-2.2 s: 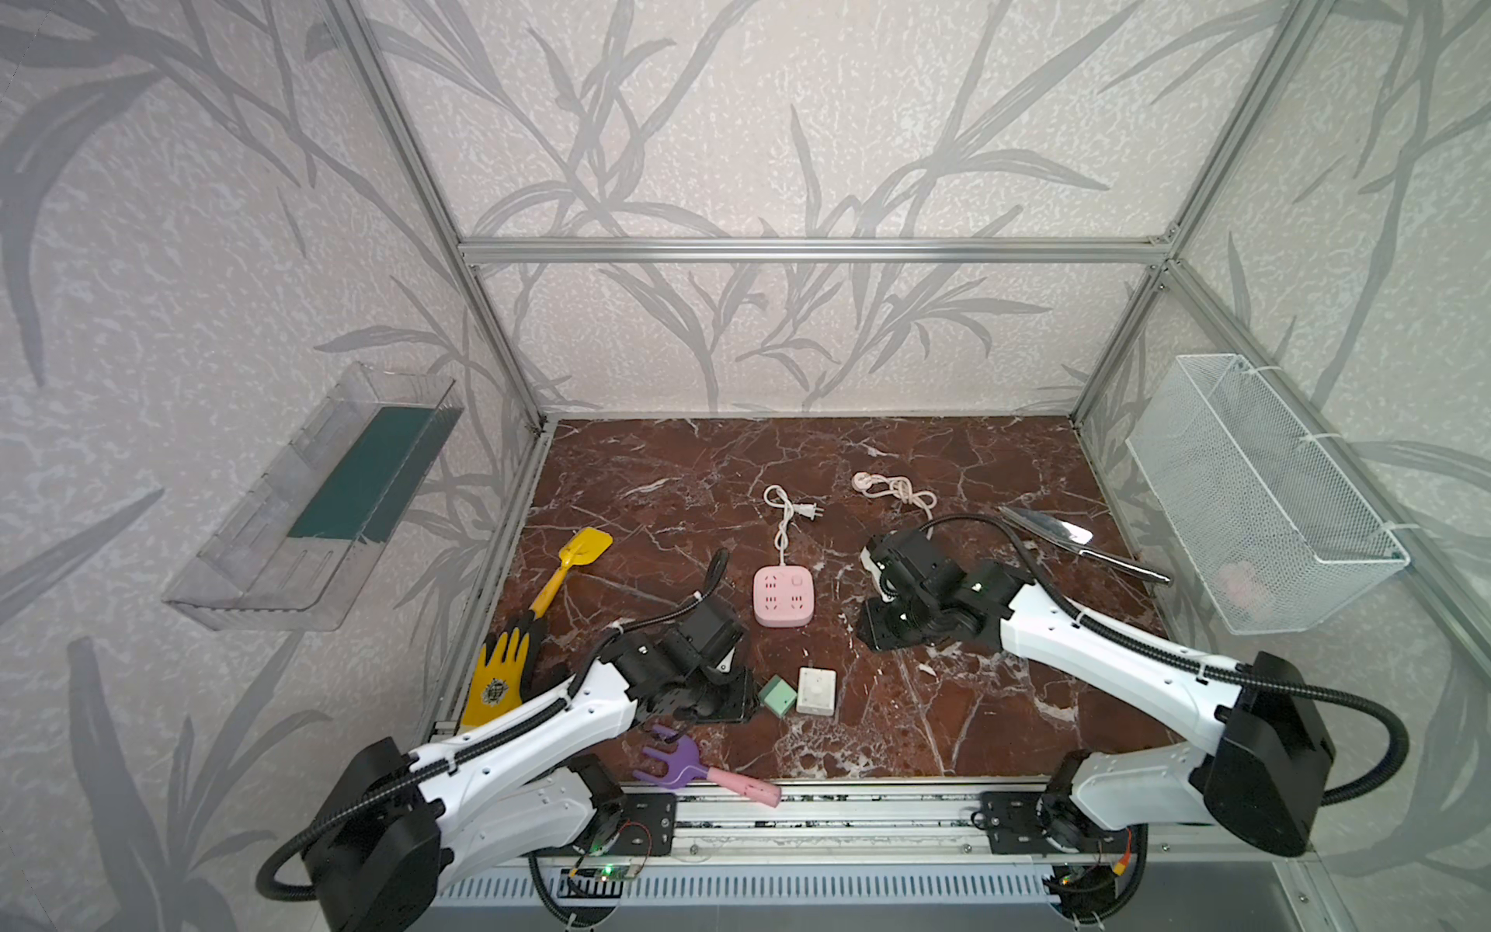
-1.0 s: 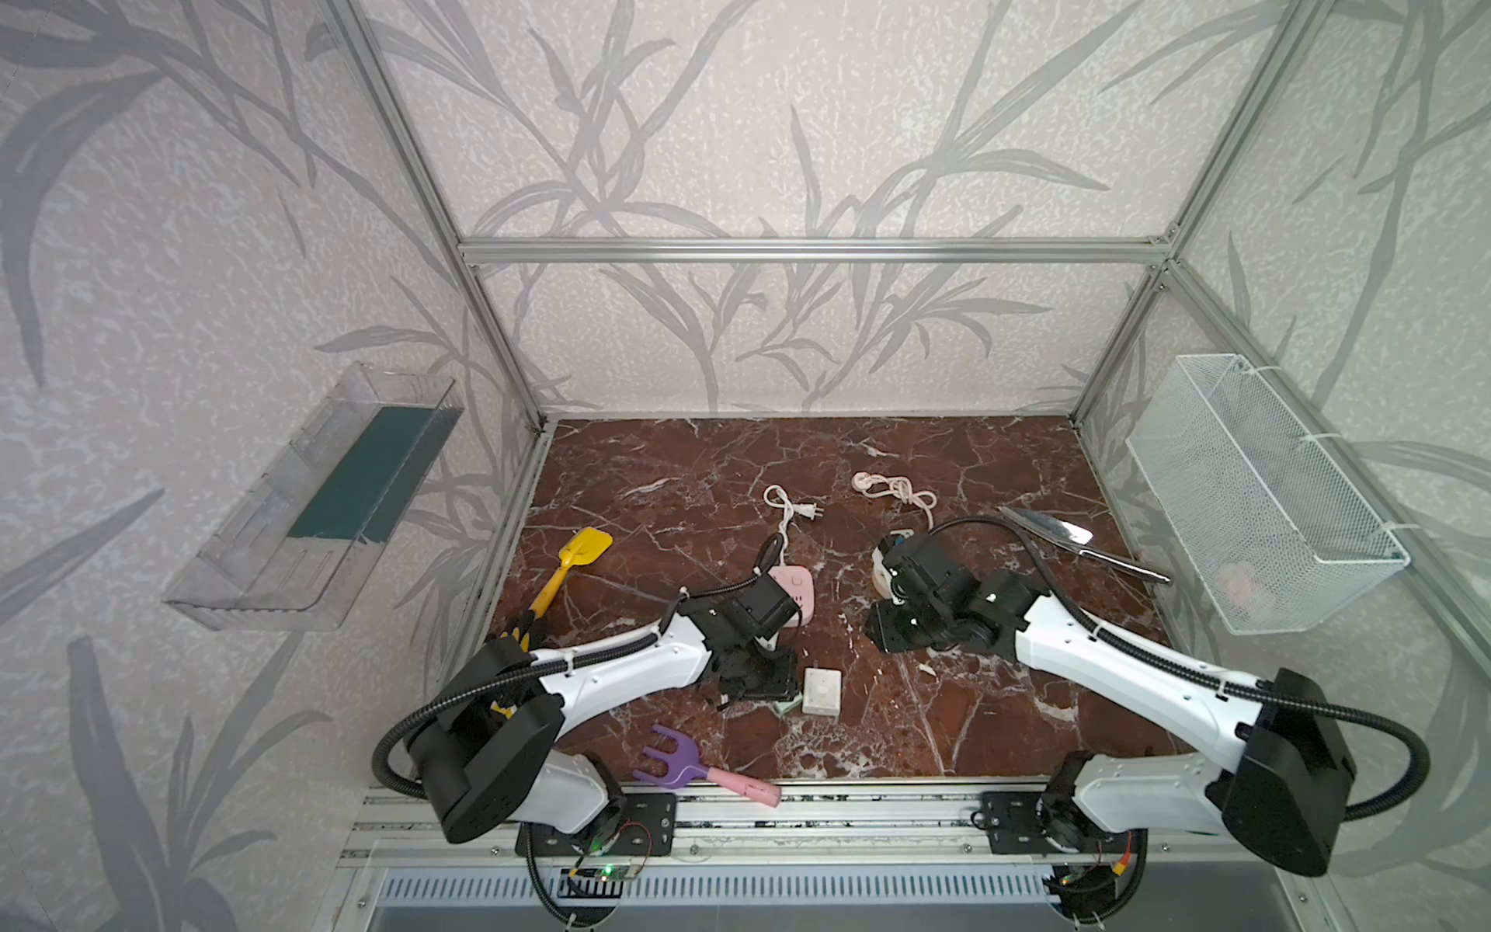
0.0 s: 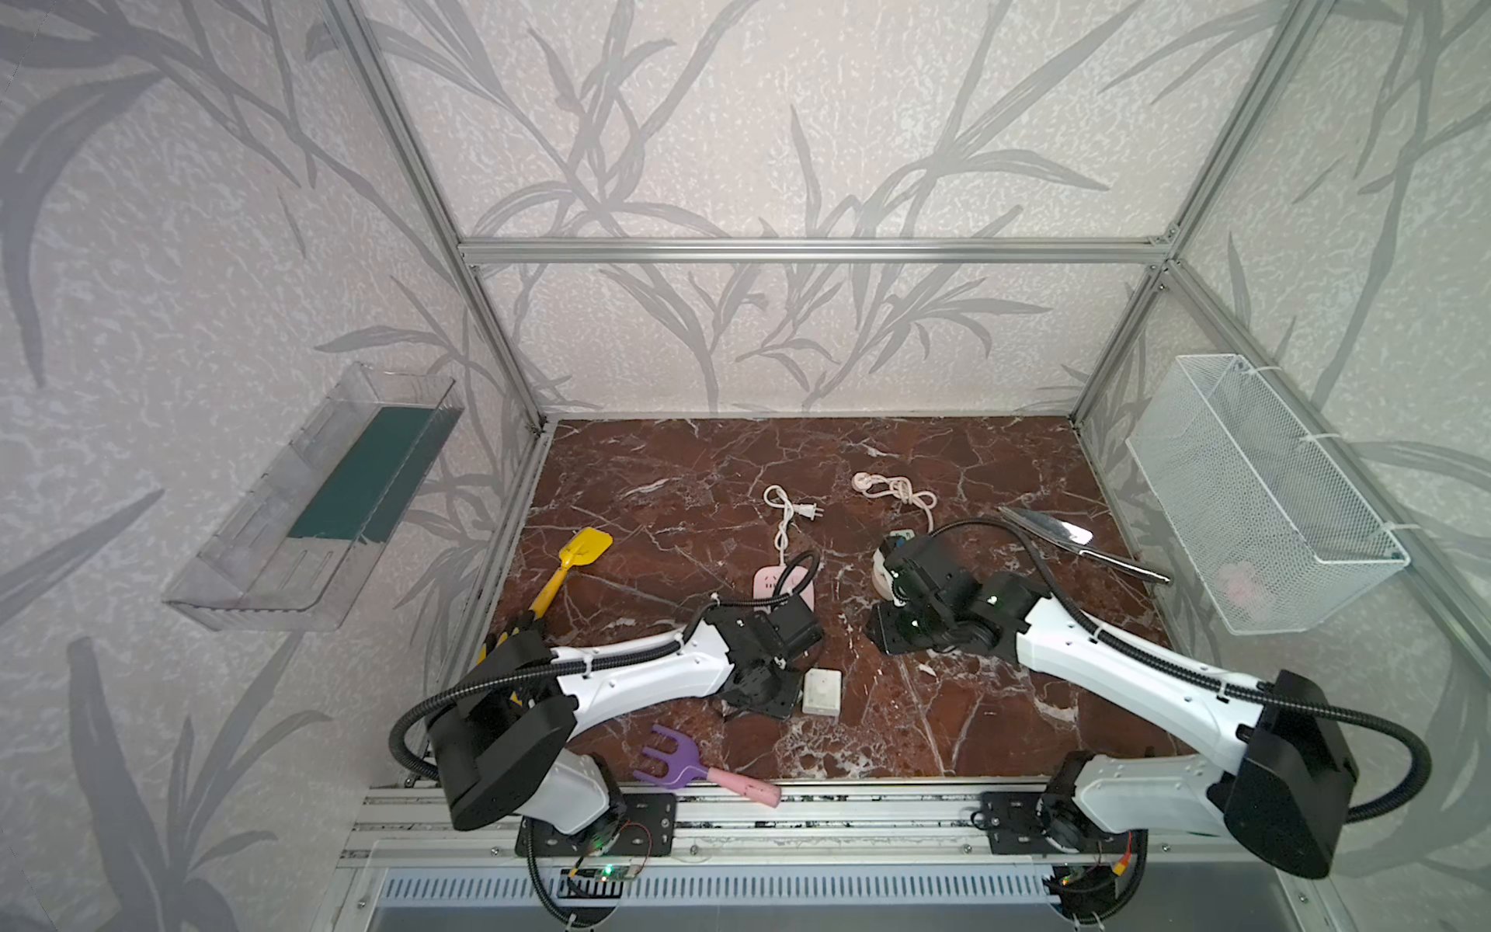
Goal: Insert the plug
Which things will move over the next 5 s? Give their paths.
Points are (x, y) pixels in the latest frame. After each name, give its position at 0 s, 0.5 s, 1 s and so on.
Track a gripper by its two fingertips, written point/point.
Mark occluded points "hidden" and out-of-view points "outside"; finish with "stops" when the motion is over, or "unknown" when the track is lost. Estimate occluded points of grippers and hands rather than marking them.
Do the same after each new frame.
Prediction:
left gripper: (780, 713)/(799, 683) (787, 711)/(801, 680) (804, 706)/(797, 676) (804, 700)/(789, 674) (805, 696)/(781, 673) (807, 692)/(775, 673) stops

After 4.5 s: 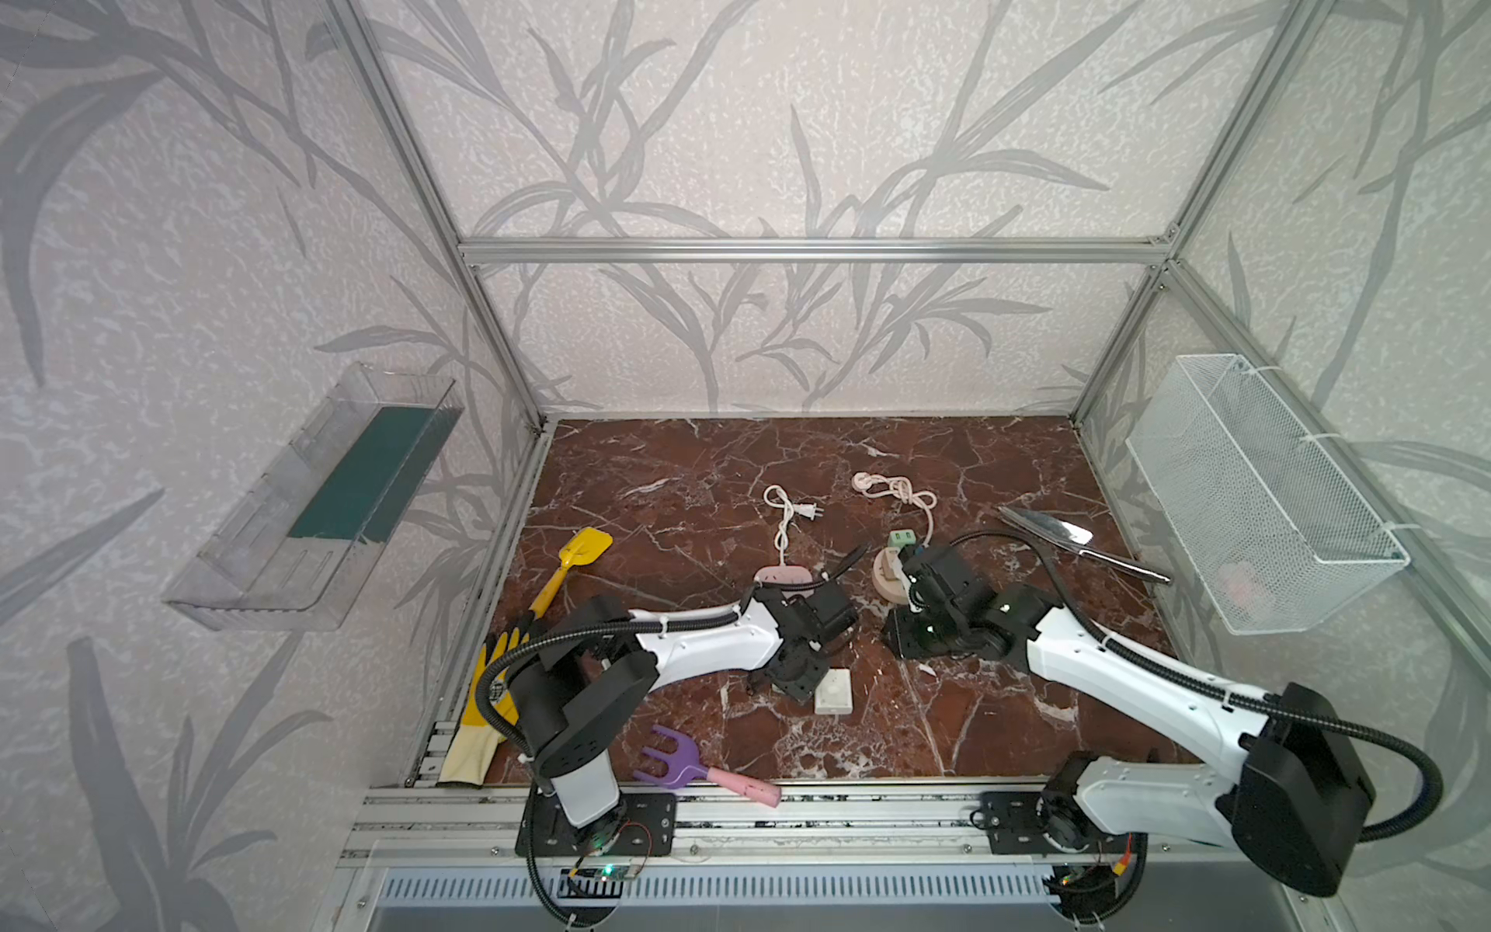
left gripper: (801, 699)/(769, 678) (803, 690)/(767, 671) (804, 686)/(767, 667) (807, 682)/(767, 661) (808, 680)/(767, 659) (808, 679)/(767, 659) (808, 678)/(767, 659) (808, 678)/(767, 659) (808, 675)/(767, 658) (807, 671)/(767, 654) (796, 624)/(765, 615)

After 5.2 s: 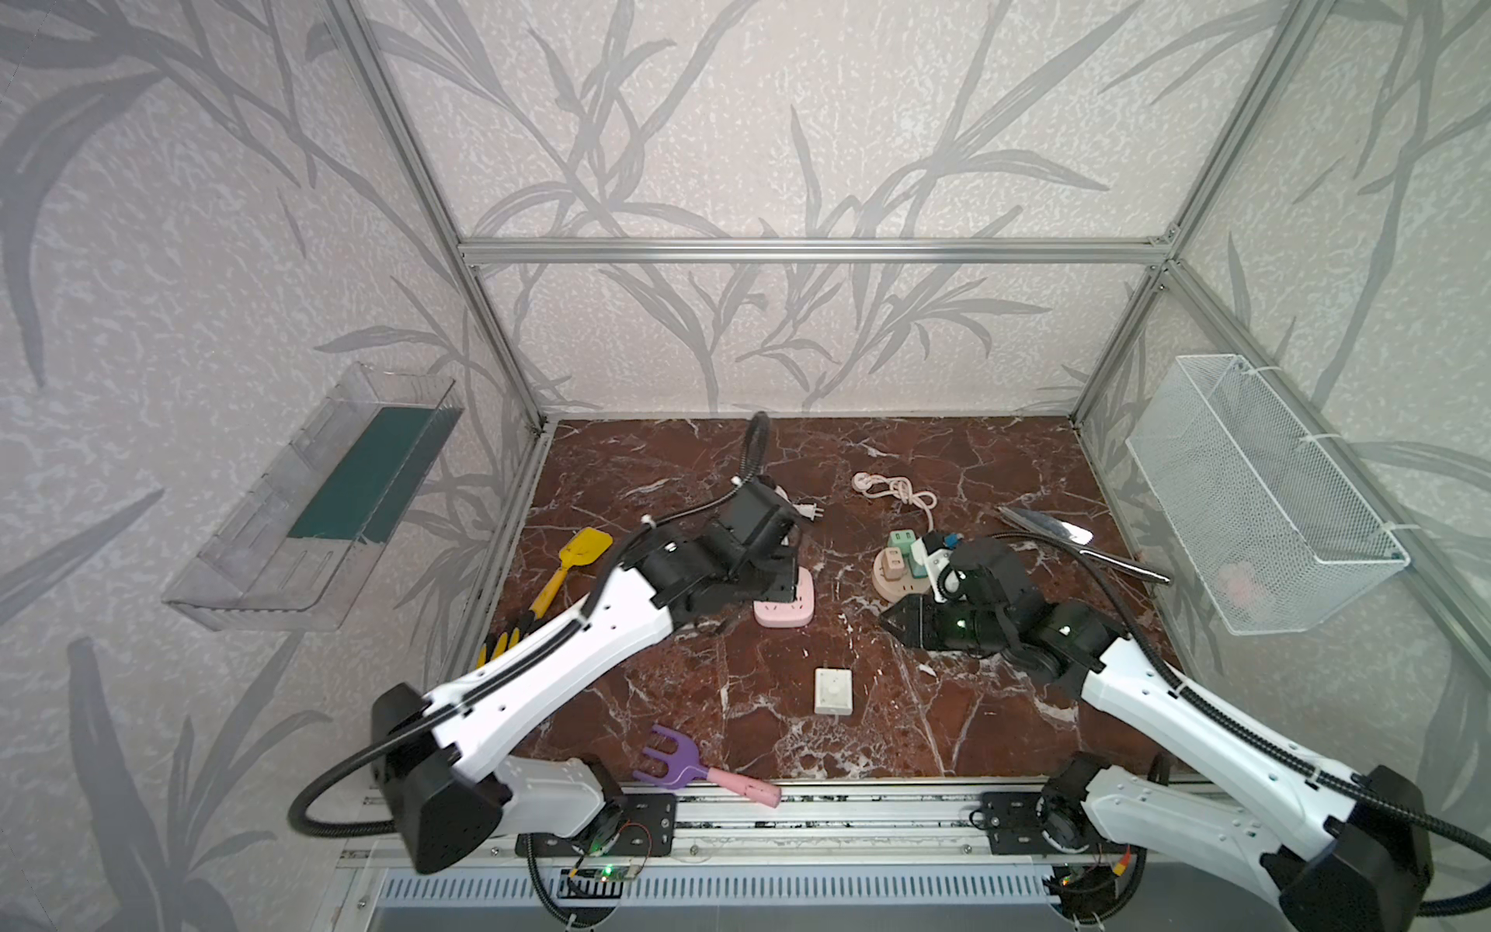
left gripper: (790, 594)/(764, 589) (803, 535)/(786, 511) (790, 522)/(780, 489) (794, 517)/(787, 485) (801, 513)/(799, 482) (801, 510)/(797, 480) (798, 512)/(795, 482) (795, 517)/(790, 488) (760, 527)/(752, 478) (751, 574)/(741, 535) (732, 607)/(726, 563)
right gripper: (902, 645)/(881, 617) (847, 565)/(833, 537) (825, 529)/(818, 501) (818, 520)/(813, 494) (811, 515)/(811, 489) (808, 513)/(808, 485) (804, 515)/(805, 488) (798, 521)/(802, 497) (806, 526)/(805, 501) (814, 523)/(806, 499) (793, 537)/(769, 530)

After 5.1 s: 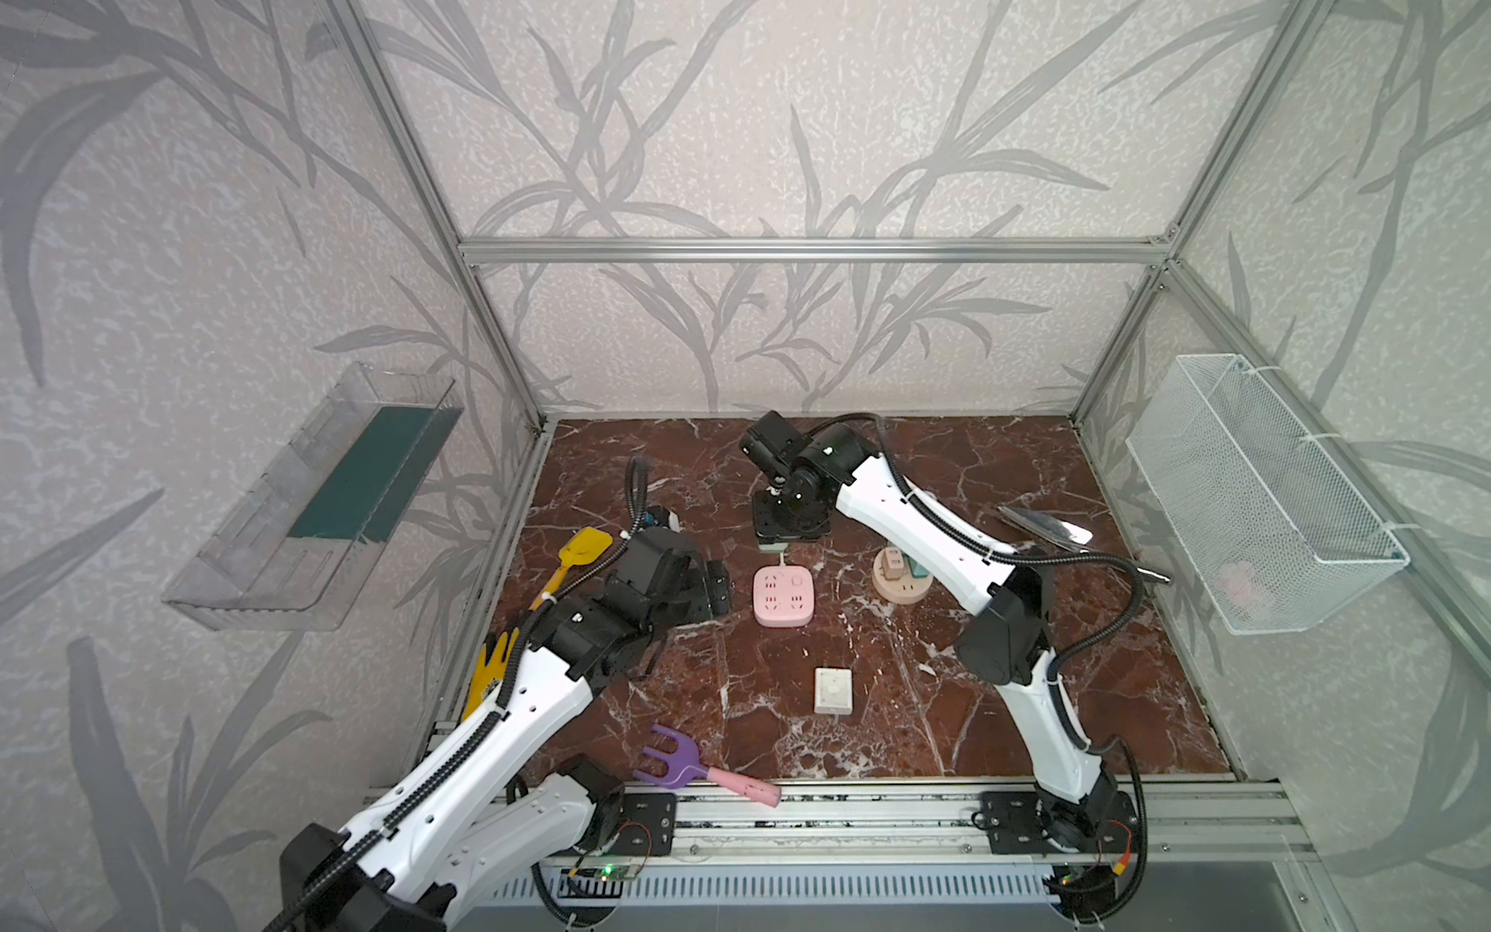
green plug adapter: (774, 541) (776, 563) (774, 572) (772, 574) (768, 574) (765, 573) (767, 576) (770, 575) (781, 573) (795, 573) (797, 573)
right gripper: (787, 541)/(760, 538) (791, 561)/(760, 561) (791, 570)/(758, 570) (789, 572)/(756, 571) (785, 571)/(752, 569) (781, 569)/(748, 569) (783, 571)/(748, 573) (786, 570)/(751, 573) (797, 569)/(763, 573) (818, 568)/(777, 574) (845, 590)/(782, 599)

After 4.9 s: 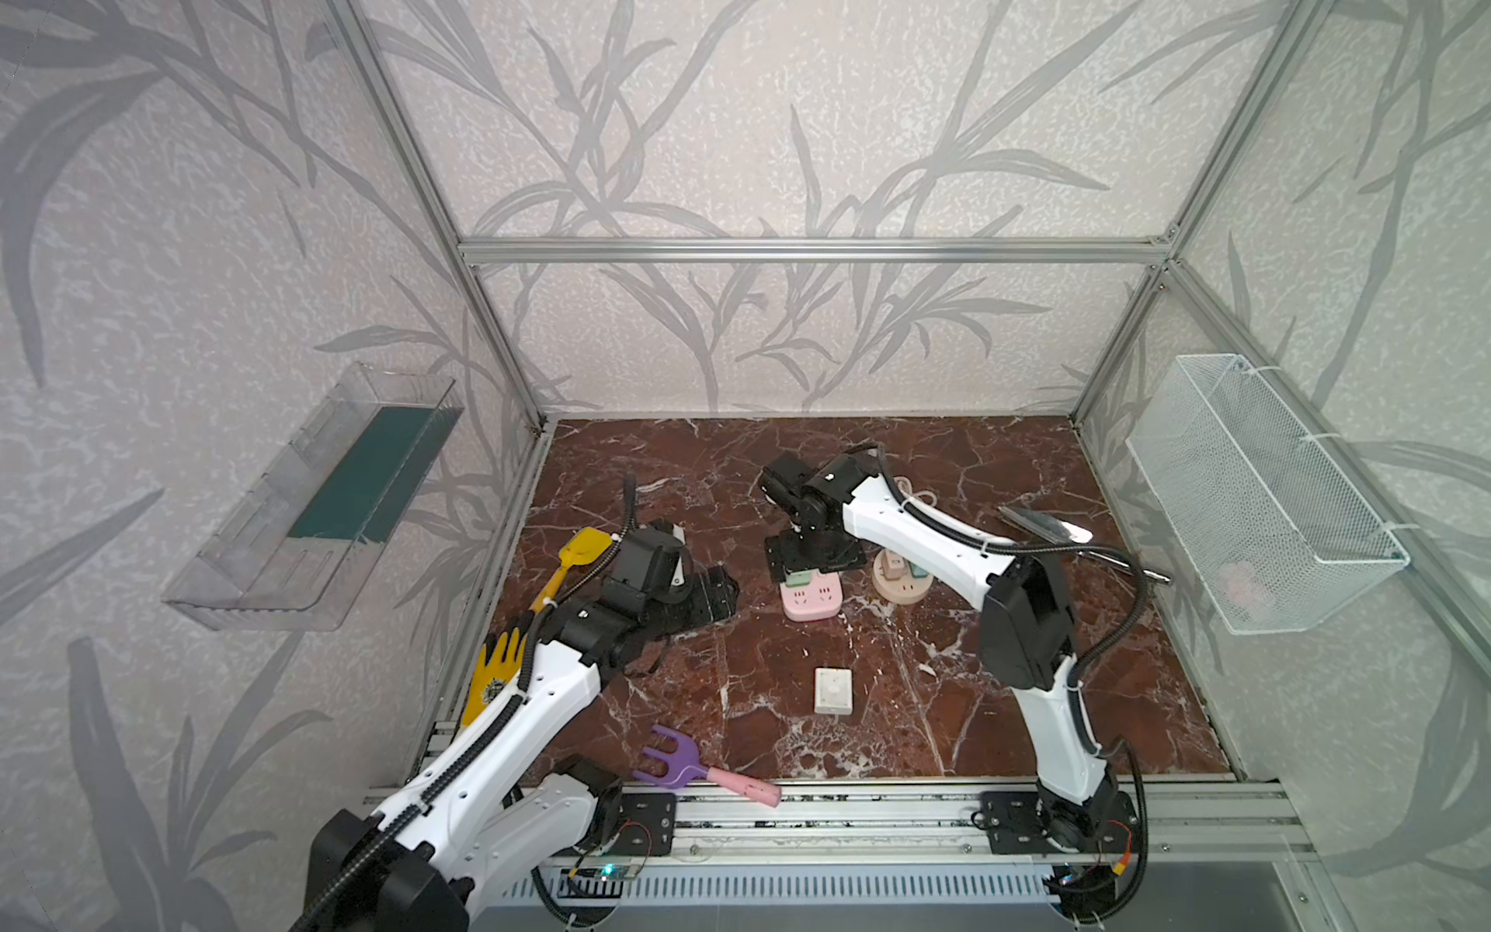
white plug adapter: (832, 692) (832, 692) (832, 692) (832, 692) (834, 692) (835, 678) (837, 660) (838, 642) (827, 638) (814, 636) (810, 634)
left gripper: (736, 615)/(727, 569) (734, 629)/(727, 585) (740, 623)/(731, 581) (743, 622)/(734, 578) (745, 622)/(734, 580) (750, 621)/(750, 583) (755, 619)/(770, 586) (761, 618)/(790, 589) (770, 636)/(801, 605) (776, 643)/(813, 614) (787, 642)/(819, 620)
right gripper: (841, 566)/(774, 576) (860, 687)/(815, 692) (860, 693)/(808, 698) (857, 697)/(809, 701) (855, 699)/(812, 701) (853, 680)/(817, 691) (851, 657)/(823, 678) (848, 634)/(828, 664) (838, 626)/(820, 659) (826, 624)/(810, 659) (822, 622)/(805, 657)

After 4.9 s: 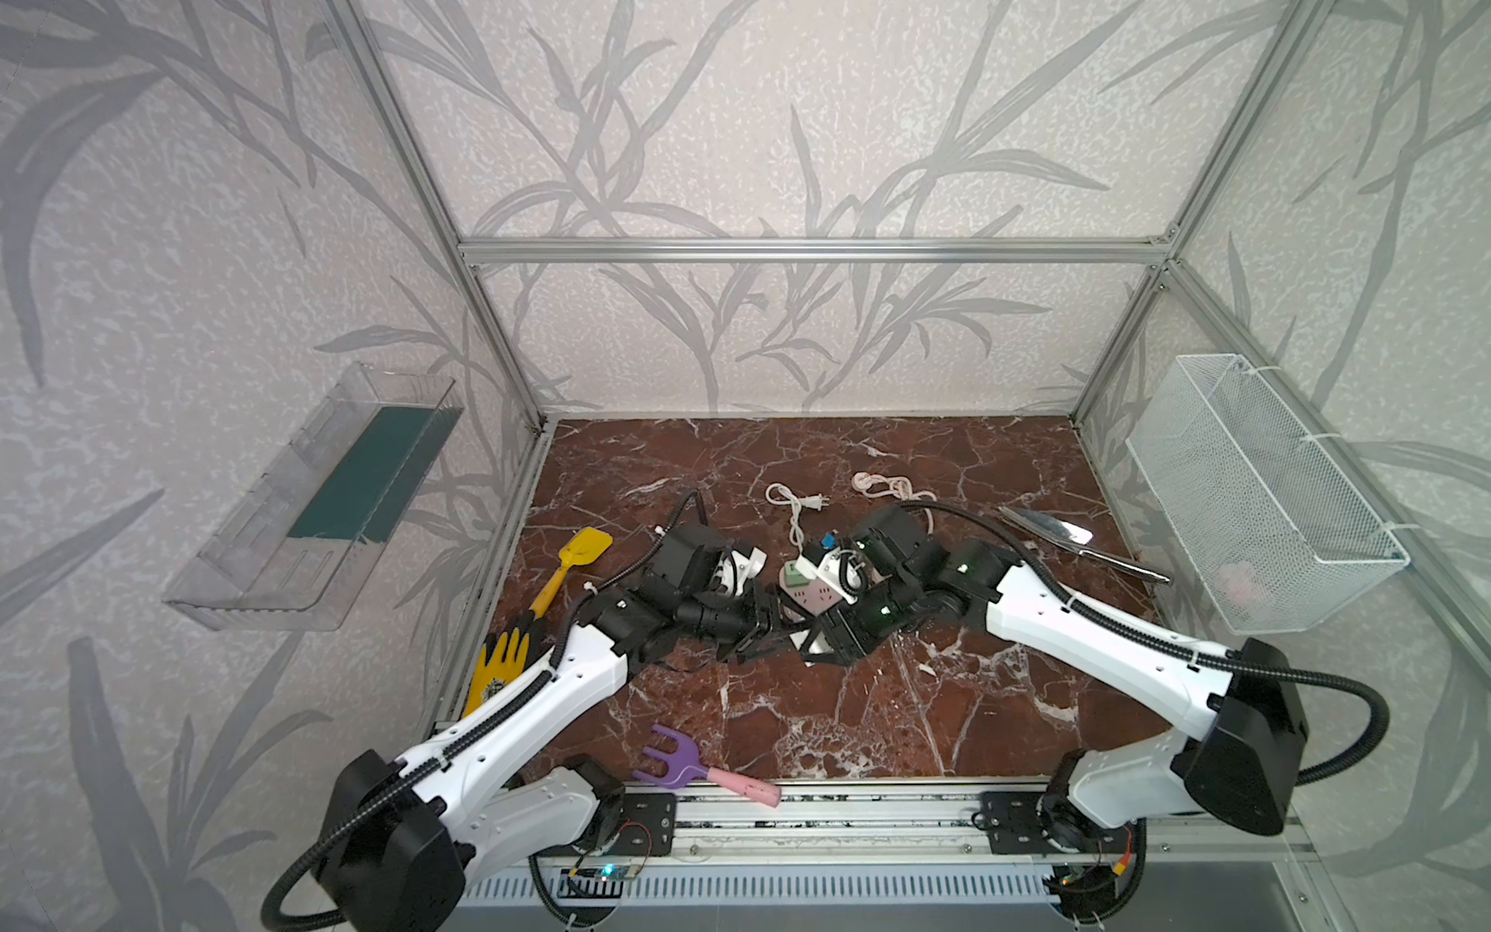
white plug adapter: (811, 634) (808, 634) (806, 631) (797, 617) (807, 609) (819, 599) (831, 599) (839, 603) (838, 604) (835, 603) (851, 564)
left gripper: (787, 643)/(820, 620) (787, 638)/(815, 620) (785, 636)/(813, 617) (774, 627)/(804, 601) (786, 619)/(816, 587) (800, 609)/(827, 576) (813, 607)/(839, 576) (822, 611)/(850, 582) (822, 612)/(849, 581) (808, 594)/(831, 555) (767, 589)/(780, 555)
right gripper: (822, 622)/(806, 657) (820, 620)/(801, 657) (818, 617)/(799, 655) (822, 615)/(848, 648) (839, 613)/(860, 654) (842, 603)/(838, 644) (857, 593)/(827, 632) (857, 592)/(827, 627) (855, 592)/(827, 624) (851, 594)/(826, 620) (867, 553)/(843, 580)

